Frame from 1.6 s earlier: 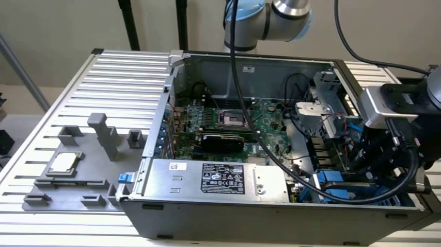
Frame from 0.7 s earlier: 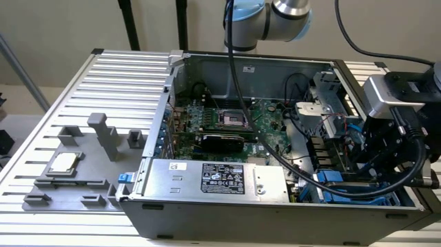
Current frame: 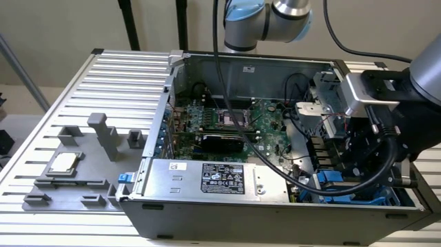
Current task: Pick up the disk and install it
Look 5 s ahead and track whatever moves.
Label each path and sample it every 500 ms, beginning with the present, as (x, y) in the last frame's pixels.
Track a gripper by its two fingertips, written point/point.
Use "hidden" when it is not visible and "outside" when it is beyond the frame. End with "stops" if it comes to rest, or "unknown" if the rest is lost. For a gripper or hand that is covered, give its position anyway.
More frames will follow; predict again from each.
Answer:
gripper: (347, 161)/(351, 174) (342, 161)/(346, 174) (342, 161)/(346, 173) (342, 161)/(346, 173) (342, 161)/(346, 173) (342, 161)/(346, 173) (344, 157)/(348, 170) (348, 149)/(352, 161) (352, 144)/(356, 156) (356, 141)/(361, 153) (361, 139)/(366, 151)

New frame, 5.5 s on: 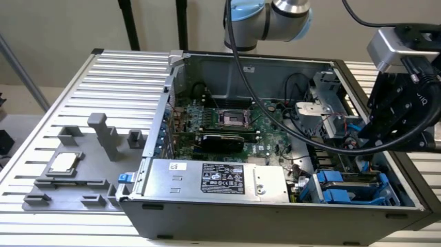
gripper: (365, 137)/(370, 149) (365, 139)/(370, 151) (364, 143)/(369, 155) (364, 146)/(369, 158) (364, 148)/(369, 160) (365, 152)/(368, 158) (365, 154)/(367, 158) (361, 155)/(362, 159) (357, 159)/(359, 162) (358, 164)/(360, 168) (358, 167)/(359, 171)

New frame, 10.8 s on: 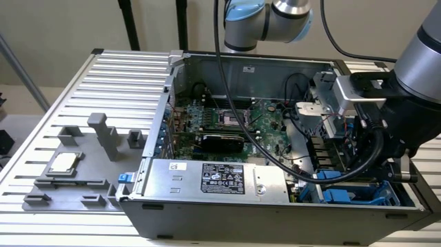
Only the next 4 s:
gripper: (355, 169)/(357, 172) (355, 169)/(357, 172) (355, 169)/(356, 173) (354, 170)/(355, 174) (353, 171)/(355, 175) (353, 171)/(355, 175) (354, 167)/(357, 175) (347, 165)/(350, 173) (344, 165)/(345, 170)

